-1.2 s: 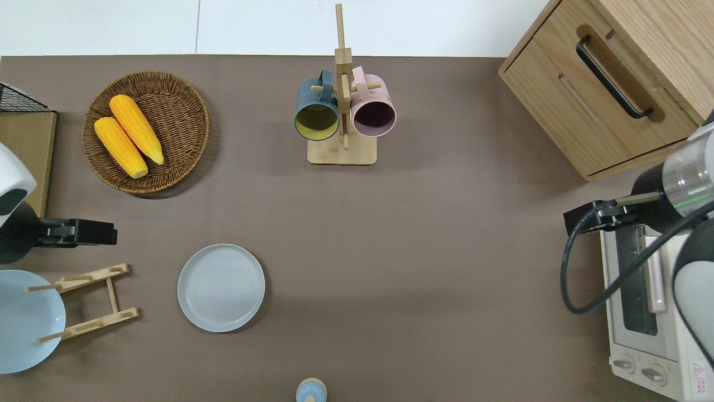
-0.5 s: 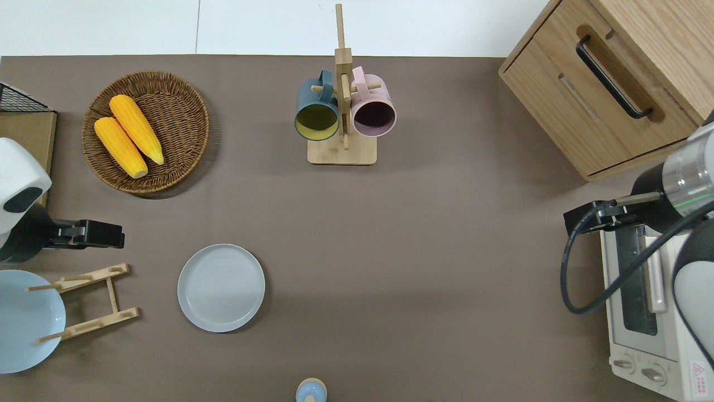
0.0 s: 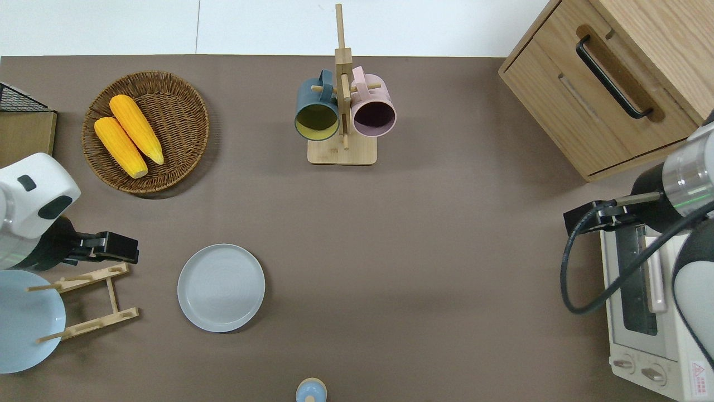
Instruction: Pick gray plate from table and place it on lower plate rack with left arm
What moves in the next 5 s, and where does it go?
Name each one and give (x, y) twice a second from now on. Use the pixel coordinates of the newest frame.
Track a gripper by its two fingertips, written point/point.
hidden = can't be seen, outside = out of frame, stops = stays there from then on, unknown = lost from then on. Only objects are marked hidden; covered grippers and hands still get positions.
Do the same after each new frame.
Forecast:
gray plate: (221, 288) (221, 288) (221, 288) (221, 288) (221, 288) (220, 288) (216, 286) (200, 276) (172, 270) (141, 282) (99, 299)
left gripper: (138, 256)/(136, 248) (162, 265)/(160, 259) (182, 278)/(182, 274) (191, 289)/(196, 286) (193, 290)/(197, 287) (191, 290)/(192, 288) (185, 286)/(185, 285) (159, 275)/(159, 274) (122, 268)/(121, 266) (106, 272)/(105, 270) (86, 278)/(86, 275)

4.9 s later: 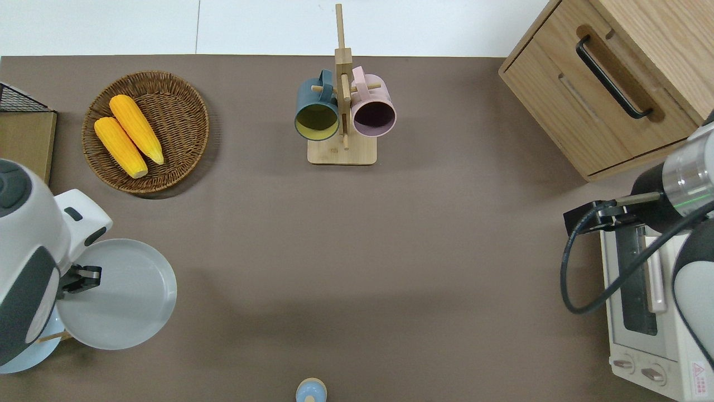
gray plate: (116, 294) (54, 314) (41, 316) (73, 311) (81, 309) (81, 307) stops
left gripper: (99, 277)/(99, 275) (52, 280)/(52, 278) (22, 288)/(22, 286) (37, 299)/(36, 297) (45, 299)/(43, 298) (65, 295)/(69, 291) (87, 290)/(98, 283) (109, 285)/(127, 275) (129, 270)/(139, 257) (124, 242)/(127, 230) (122, 217)/(121, 207)

